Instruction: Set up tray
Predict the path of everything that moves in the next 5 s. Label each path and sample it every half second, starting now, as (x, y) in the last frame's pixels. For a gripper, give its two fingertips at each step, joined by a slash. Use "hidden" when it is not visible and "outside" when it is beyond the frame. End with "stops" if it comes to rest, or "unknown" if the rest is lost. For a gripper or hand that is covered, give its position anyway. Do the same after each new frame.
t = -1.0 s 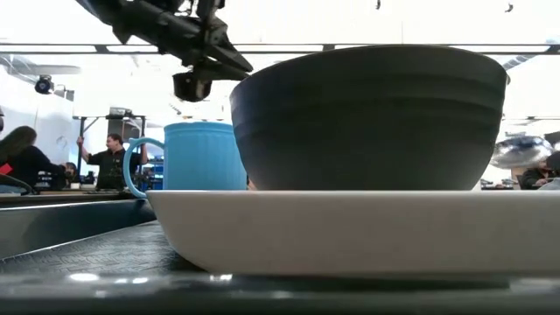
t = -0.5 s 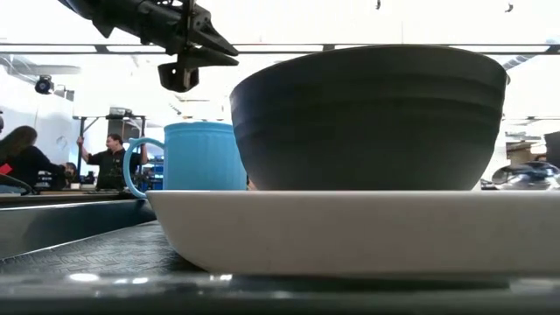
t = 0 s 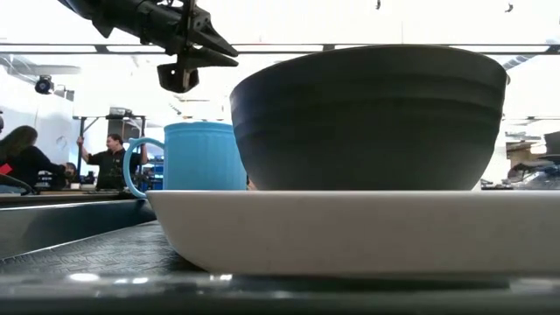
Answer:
robot's left gripper: (238, 61)/(239, 56) (235, 70)/(236, 66) (234, 71)/(236, 66) (234, 71)/(236, 67) (233, 66)/(235, 61) (243, 31)/(243, 25) (247, 8)/(247, 2) outside (224, 47)/(223, 42) (170, 134)/(169, 130) (143, 136)/(142, 132)
robot's right gripper: outside outside outside outside (519, 74)/(535, 91) outside outside (452, 27)/(445, 43) (451, 77)/(448, 89) (454, 84)/(452, 97) (455, 87)/(452, 100)

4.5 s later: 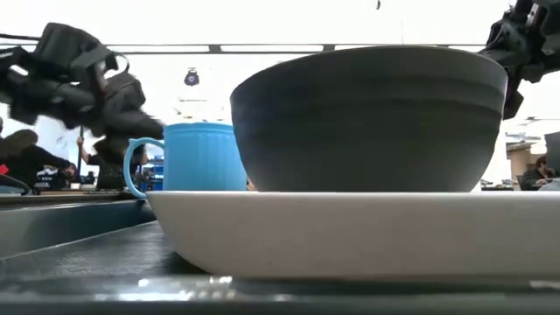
robot's left gripper: (170, 134)/(169, 130) (143, 136)/(142, 132) (141, 79)/(139, 74) (135, 74)/(132, 68) (125, 67)/(122, 61) (128, 83)/(125, 77) (129, 108)/(126, 103) (126, 133)/(124, 128) (122, 148)/(120, 143) stops
robot's right gripper: (454, 84)/(452, 97) (455, 87)/(452, 100) (451, 123)/(450, 134) (432, 77)/(429, 90) stops

